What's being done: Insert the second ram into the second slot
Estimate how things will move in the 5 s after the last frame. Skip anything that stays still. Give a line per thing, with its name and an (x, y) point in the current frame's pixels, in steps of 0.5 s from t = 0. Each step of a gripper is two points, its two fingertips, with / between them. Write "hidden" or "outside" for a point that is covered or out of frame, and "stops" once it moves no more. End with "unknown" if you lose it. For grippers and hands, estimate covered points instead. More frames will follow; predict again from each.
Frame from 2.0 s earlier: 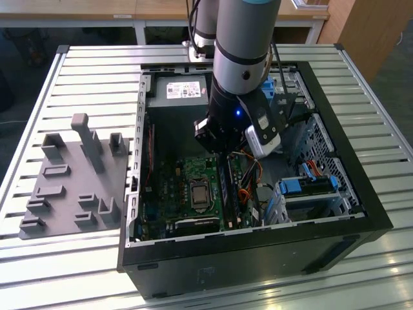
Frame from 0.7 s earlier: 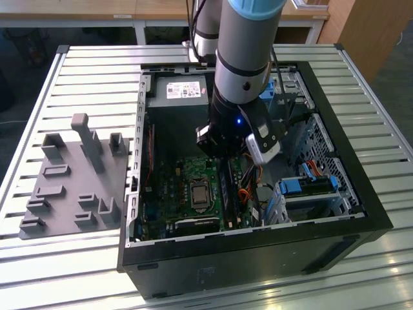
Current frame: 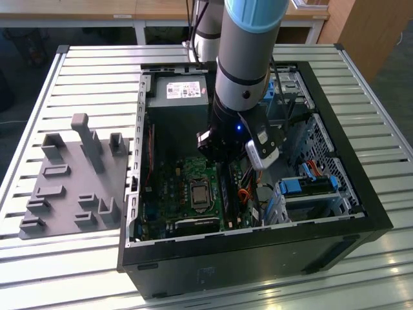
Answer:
black robot gripper: (221, 177)/(226, 177) (221, 179)/(226, 179) (221, 180)/(226, 180) (221, 181)/(227, 181) (222, 182)/(227, 182) (222, 182)/(227, 182) (222, 183)/(227, 183) stops

